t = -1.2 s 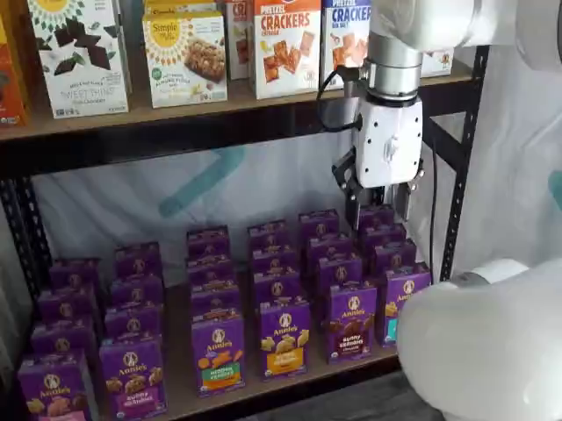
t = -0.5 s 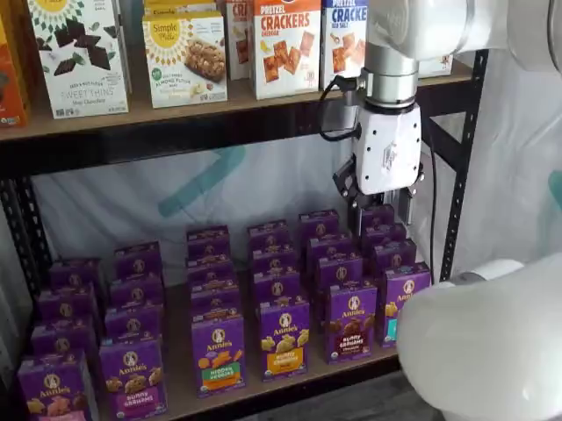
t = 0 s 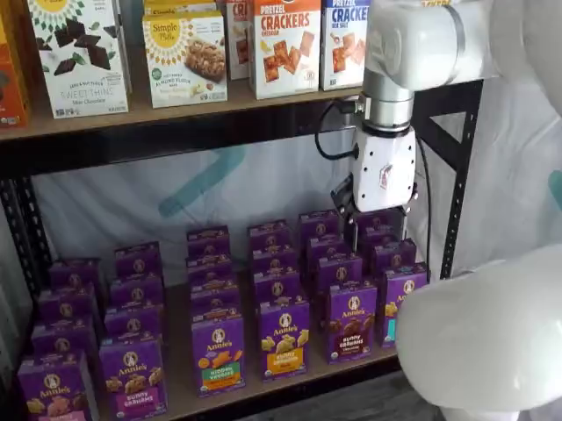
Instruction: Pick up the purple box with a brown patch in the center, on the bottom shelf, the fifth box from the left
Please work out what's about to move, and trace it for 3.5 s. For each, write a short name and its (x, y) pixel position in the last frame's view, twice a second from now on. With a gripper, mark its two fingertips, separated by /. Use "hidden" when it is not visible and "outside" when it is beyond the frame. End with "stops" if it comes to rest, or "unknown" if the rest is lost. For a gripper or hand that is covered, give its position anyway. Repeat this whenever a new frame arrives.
white robot gripper with black fingers: (352, 251)/(401, 241) (349, 262)/(395, 253) (348, 275)/(391, 267) (347, 290)/(387, 282) (345, 310)/(384, 302) (343, 321)/(379, 313) (339, 322)/(375, 315) (337, 315)/(373, 308)

